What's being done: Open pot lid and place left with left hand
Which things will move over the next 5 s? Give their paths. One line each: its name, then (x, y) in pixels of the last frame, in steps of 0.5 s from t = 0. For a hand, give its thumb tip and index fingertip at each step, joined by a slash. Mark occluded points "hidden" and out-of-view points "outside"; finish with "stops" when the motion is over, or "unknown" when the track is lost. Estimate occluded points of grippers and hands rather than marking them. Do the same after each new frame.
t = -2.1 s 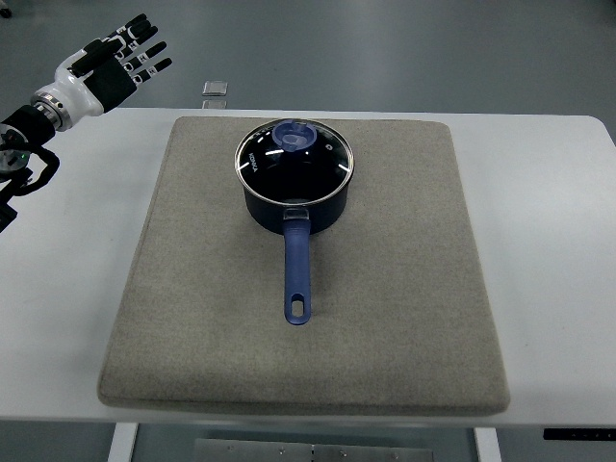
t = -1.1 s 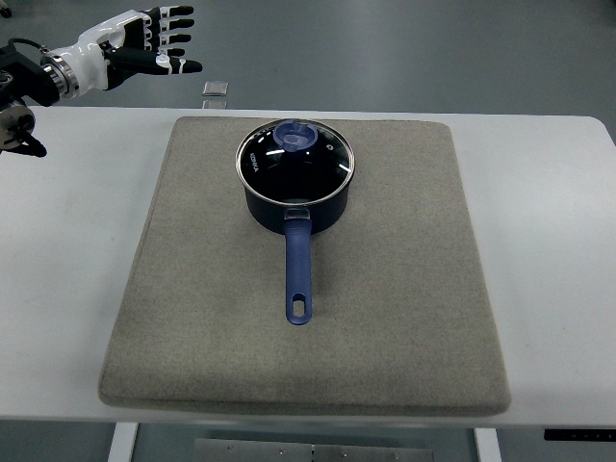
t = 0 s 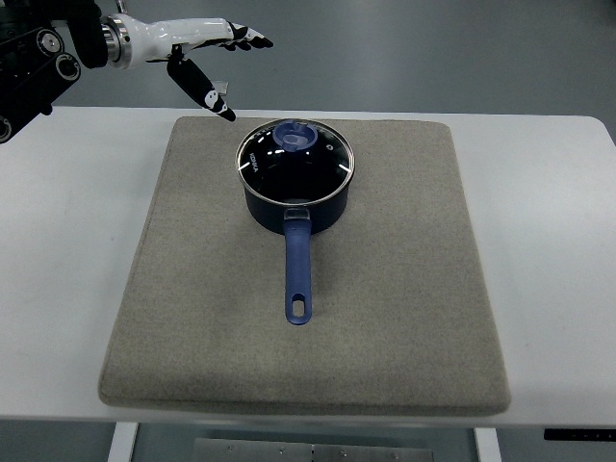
glass pot lid with blue knob: (295, 162) (295, 162) (295, 162) (294, 162) (294, 162) (296, 162) (296, 162) (296, 162) (292, 161) (280, 143) (232, 122)
white and black robot hand: (234, 119)/(271, 44) (244, 137)/(293, 71) (254, 155)/(314, 97) (259, 169)/(324, 117) (264, 173)/(328, 124) (269, 174)/(330, 133) (278, 168)/(325, 136) (280, 167)/(322, 135) (281, 161)/(317, 130) (270, 141)/(302, 114) (222, 119)/(249, 96)

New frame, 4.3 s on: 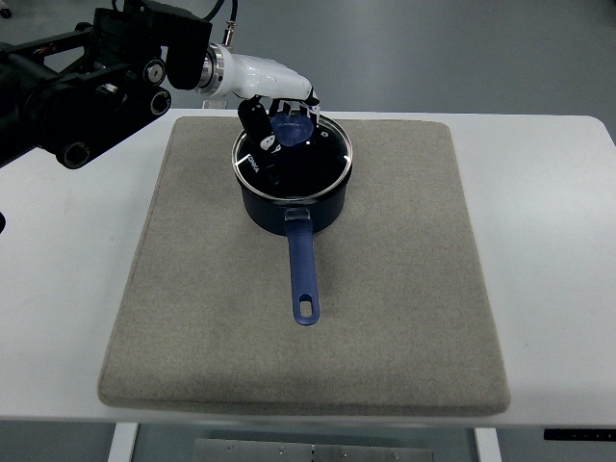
glass pot lid with blue knob: (292, 157) (258, 118) (182, 130) (160, 145) (173, 162) (184, 176) (187, 181) stops
white and black robot hand: (281, 155)/(315, 126) (247, 115)/(275, 92) (173, 127)/(197, 104) (152, 143)/(174, 120) (166, 160)/(187, 138) (178, 175)/(198, 153) (177, 181)/(208, 142) (178, 173)/(211, 114) (177, 144)/(199, 89) (172, 107)/(180, 69) (167, 70)/(162, 50)

